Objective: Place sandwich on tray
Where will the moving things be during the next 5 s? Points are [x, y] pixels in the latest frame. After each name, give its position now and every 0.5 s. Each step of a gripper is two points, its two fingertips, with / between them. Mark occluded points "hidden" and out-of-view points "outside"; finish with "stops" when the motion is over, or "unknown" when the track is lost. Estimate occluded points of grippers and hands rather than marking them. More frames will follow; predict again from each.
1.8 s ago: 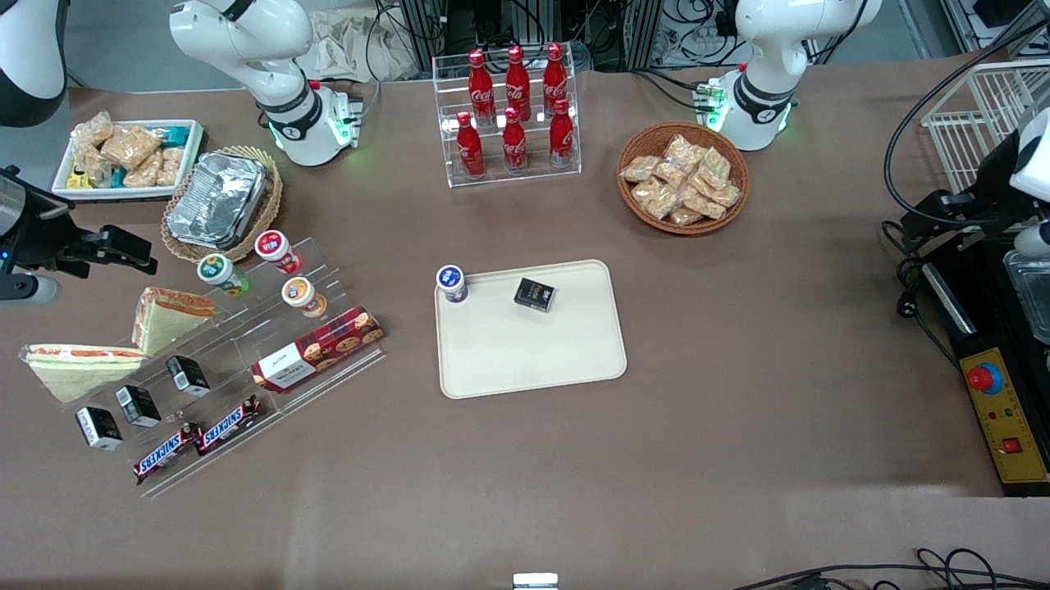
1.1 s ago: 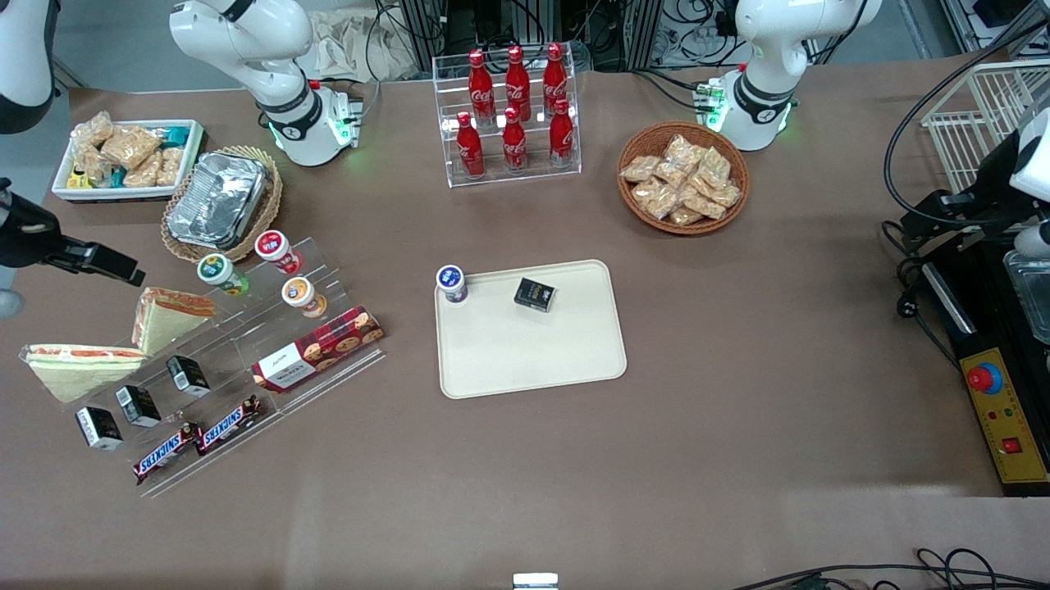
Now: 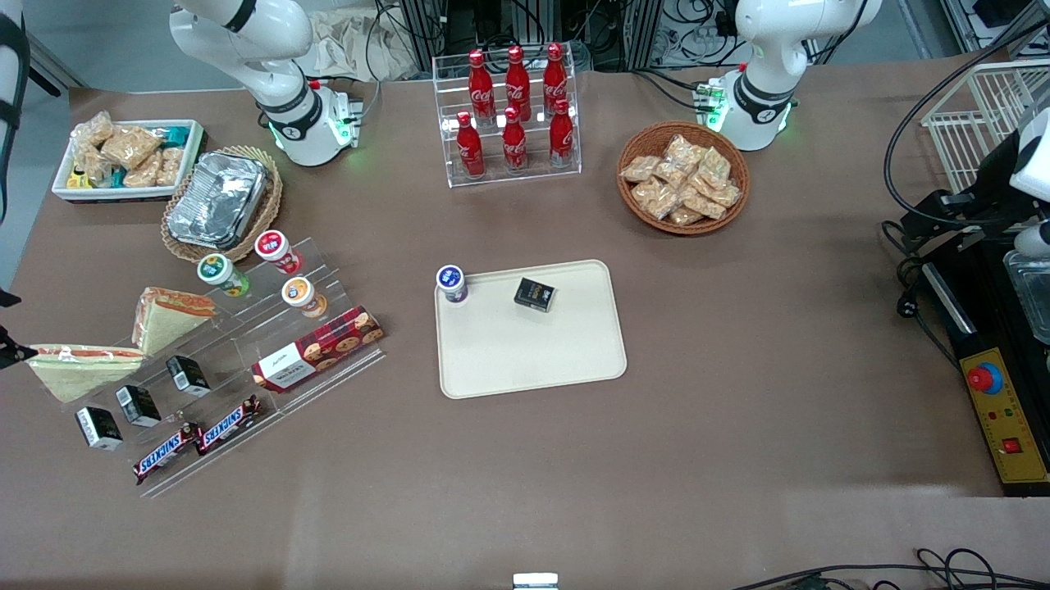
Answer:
wrapped triangular sandwich: [79, 367] [79, 367] [79, 367] [79, 367] [82, 369] [85, 371] [68, 370] [44, 365] [136, 347] [232, 319] [335, 312]
gripper: [16, 306]/[31, 355] [25, 324]/[34, 372] [31, 333]/[37, 380] [49, 342]/[50, 389] [67, 353]/[65, 396] [70, 367]/[69, 387] [50, 375]/[49, 392] [22, 367]/[21, 380] [110, 353]/[115, 362] [211, 333]/[222, 338] [330, 302]/[343, 304]

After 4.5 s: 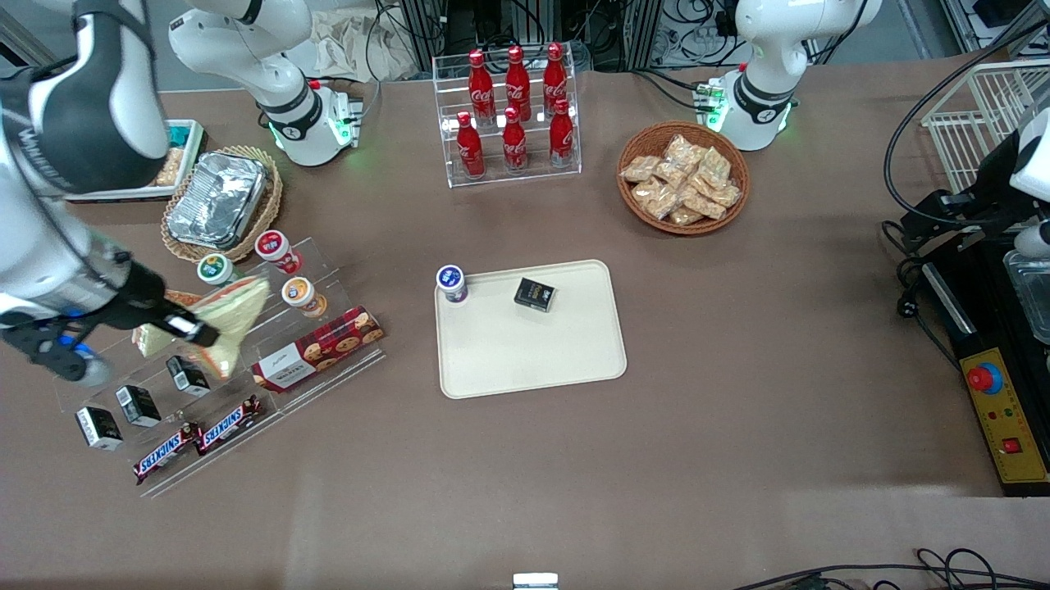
wrapped triangular sandwich: [225, 320] [327, 313] [430, 306] [485, 323] [503, 343] [514, 348] stops
gripper: [204, 334]/[214, 340] [321, 304]/[334, 306] [432, 298]/[445, 296] [485, 314]/[495, 309] [503, 347]/[510, 340] [523, 356]/[527, 348] [535, 351]/[536, 342] [535, 355]/[534, 339] [540, 367]/[542, 327] [538, 374]/[546, 331] [489, 373]/[505, 325]

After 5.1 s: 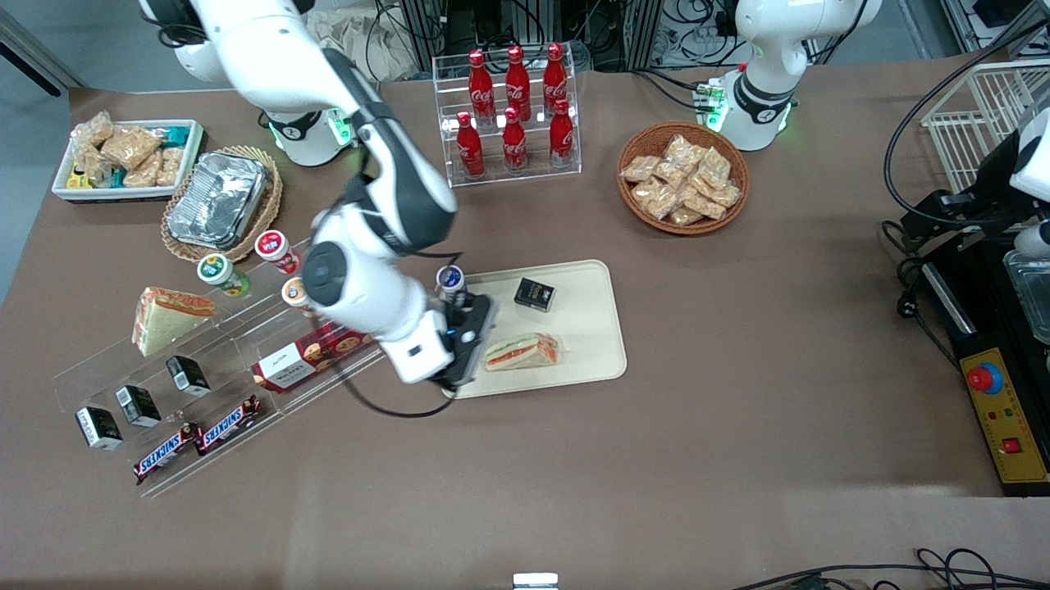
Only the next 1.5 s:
gripper: [471, 376]/[490, 327] [337, 385]/[371, 342] [205, 362]/[250, 331] [81, 345]/[139, 322]

